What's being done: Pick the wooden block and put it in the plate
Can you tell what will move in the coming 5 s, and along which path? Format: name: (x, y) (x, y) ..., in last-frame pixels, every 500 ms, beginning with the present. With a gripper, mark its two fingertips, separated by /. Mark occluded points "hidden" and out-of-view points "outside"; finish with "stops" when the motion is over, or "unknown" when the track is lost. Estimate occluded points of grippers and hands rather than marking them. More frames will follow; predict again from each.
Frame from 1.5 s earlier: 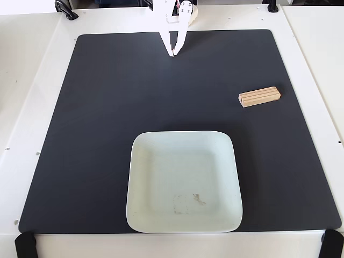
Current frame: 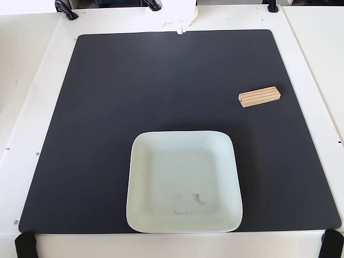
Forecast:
grooved wooden block: (260, 97) (260, 97) (260, 97) (260, 97) (260, 97) (260, 97) (259, 96) (257, 94) (256, 87) (234, 61) (181, 46)
white robot gripper: (180, 34)/(184, 32) (233, 26)/(237, 24) (265, 64)/(270, 65) (249, 85)/(260, 92) (238, 82)/(259, 99) (249, 82)/(268, 99) (254, 89)/(272, 107) (255, 89)/(266, 102) (254, 83)/(265, 93) (230, 58)/(245, 65) (172, 49)/(193, 51)

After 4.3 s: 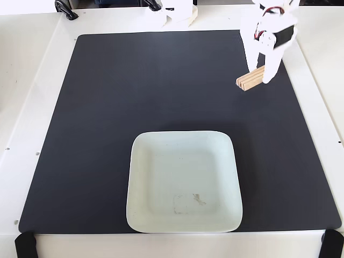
grooved wooden block: (255, 76) (202, 38) (165, 71) (185, 136) (197, 149) (201, 173) (203, 187) stops
white robot gripper: (253, 73)/(265, 83) (194, 37)/(215, 39) (153, 78)/(176, 79) (172, 142)/(197, 142) (182, 151)/(211, 148) (181, 151)/(232, 142) (180, 145)/(229, 135) (179, 131)/(192, 128) (186, 73)/(191, 71) (179, 53)/(184, 51) (175, 58)/(178, 57)

